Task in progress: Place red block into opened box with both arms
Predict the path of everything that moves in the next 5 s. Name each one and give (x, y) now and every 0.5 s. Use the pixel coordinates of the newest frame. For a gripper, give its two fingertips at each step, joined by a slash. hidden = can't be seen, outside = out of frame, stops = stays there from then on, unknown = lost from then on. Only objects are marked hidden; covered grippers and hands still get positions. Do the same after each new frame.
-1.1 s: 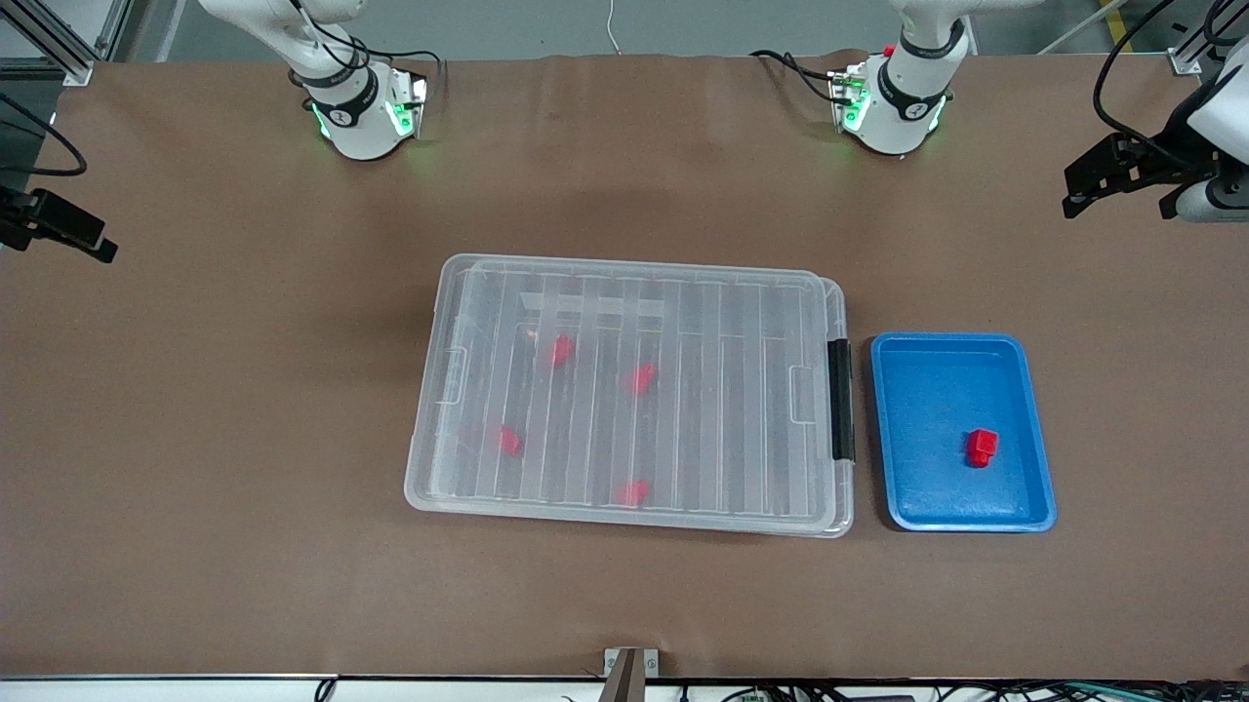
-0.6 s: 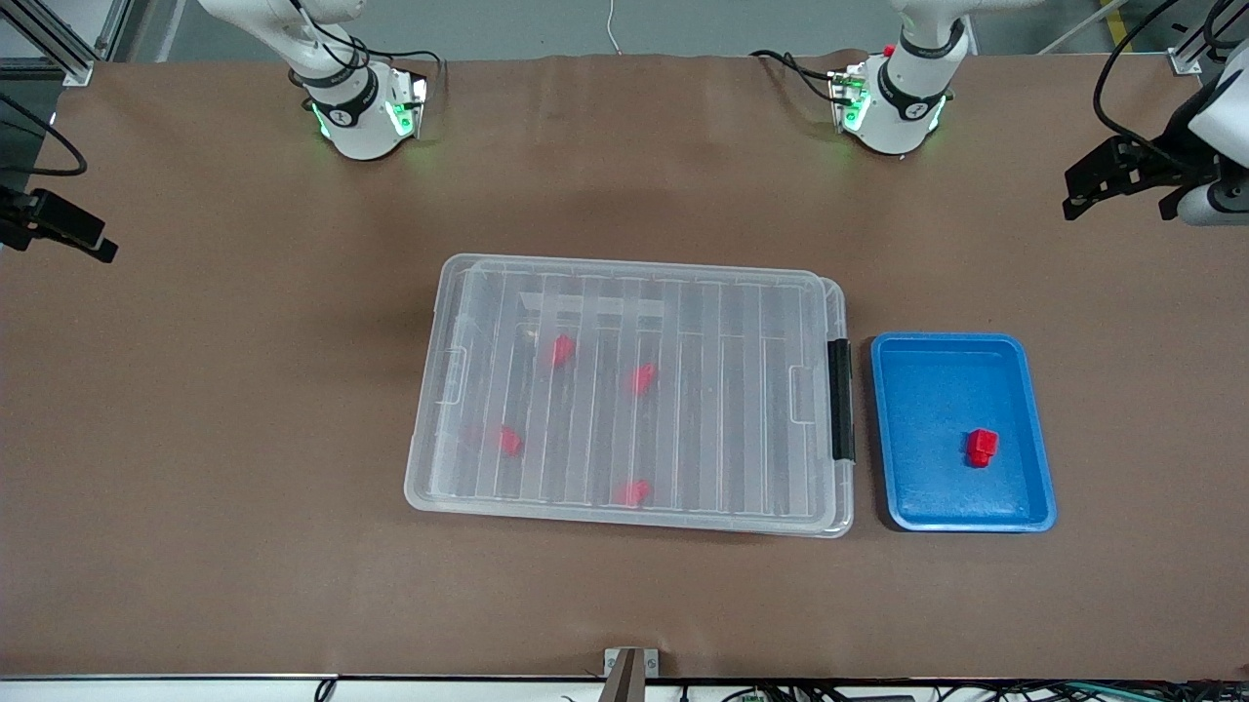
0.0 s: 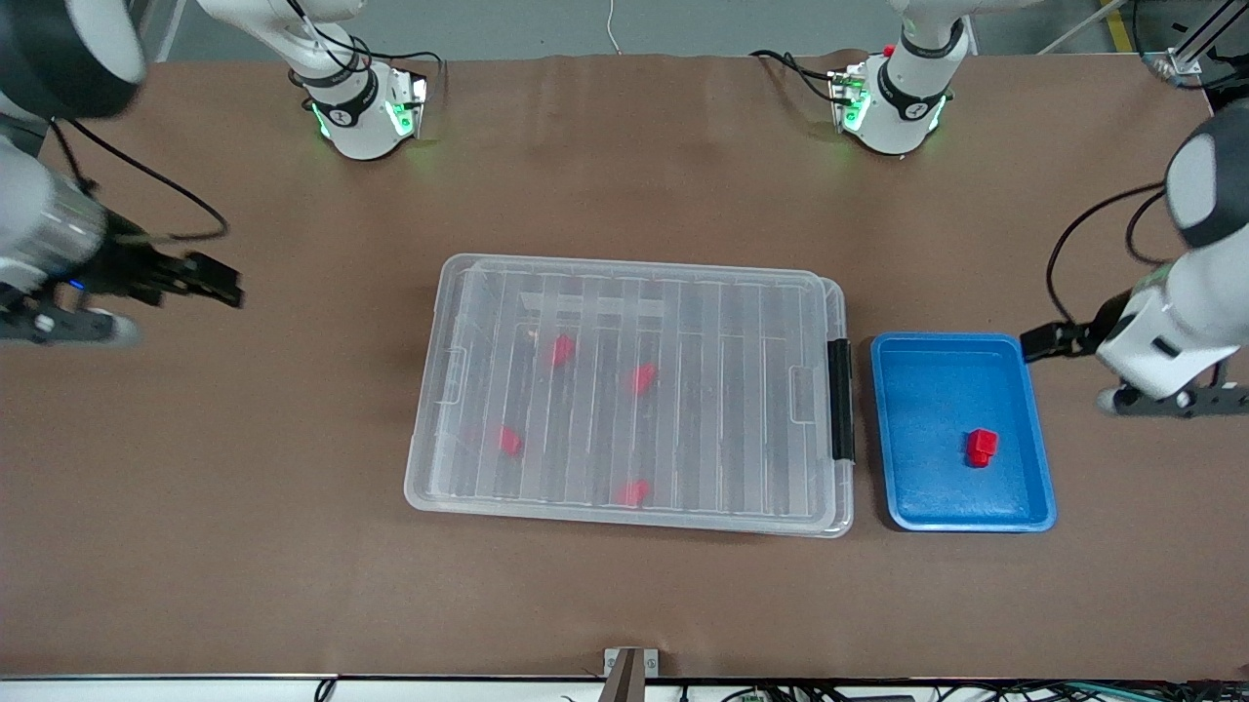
clear plastic lid: (626, 392) (626, 392) (621, 391) (616, 390) (562, 386) (493, 382) (482, 382) stops
red block: (982, 449) (982, 449) (982, 449) (982, 449) (969, 444) (944, 437) (838, 416) hidden hidden hidden hidden
robot's left gripper: (1027, 359)/(1100, 357) (987, 439)/(1048, 440) (969, 443)/(1009, 445) (970, 451)/(990, 452) (981, 464)/(1005, 467) (931, 428)/(956, 431) (826, 401)/(850, 402) (766, 404)/(788, 406) (723, 399)/(743, 400) (722, 403)/(742, 405) (723, 408)/(774, 411)
robot's right gripper: (167, 300)/(241, 302) (371, 376)/(433, 374) (386, 378)/(446, 375) (377, 380)/(437, 376) (311, 376)/(373, 372) (240, 378)/(303, 371) (214, 381)/(278, 371) (155, 370)/(230, 372) (25, 259)/(103, 275) (4, 236)/(82, 255) (7, 246)/(86, 264)

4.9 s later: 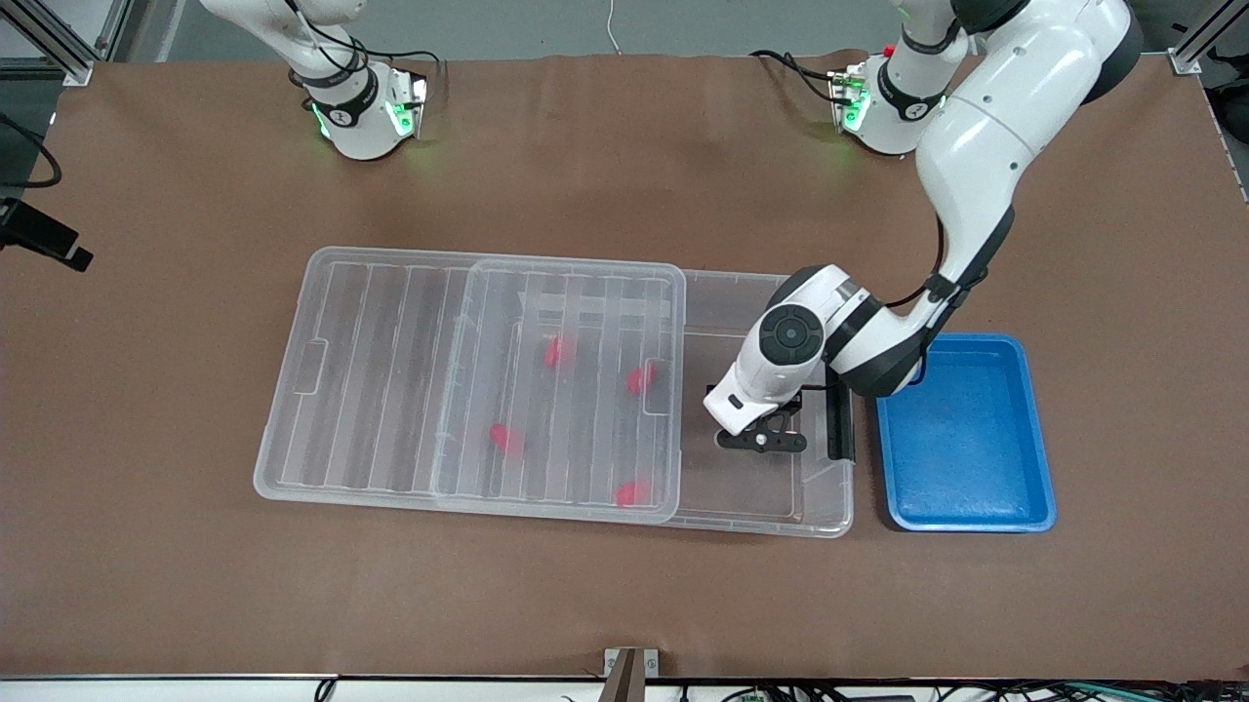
clear plastic lid: (482, 382) (482, 382) (482, 382) (486, 382) (494, 382) (528, 384) (573, 387) (603, 389) (615, 390) stops
robot's left gripper: (723, 410)/(764, 413) (760, 392)/(827, 391) (926, 370)/(1008, 358) (1027, 321)/(1116, 314) (1086, 273)/(1179, 269) (1064, 223)/(1151, 222) stops
robot's right gripper: (7, 246)/(85, 264) (12, 251)/(90, 264) (112, 339)/(143, 336) (253, 360)/(253, 360) (295, 358)/(295, 358) (330, 361)/(331, 361) (377, 366)/(378, 366) (405, 372)/(405, 372) (405, 374)/(413, 372) (221, 340)/(279, 346) (79, 240)/(152, 254)

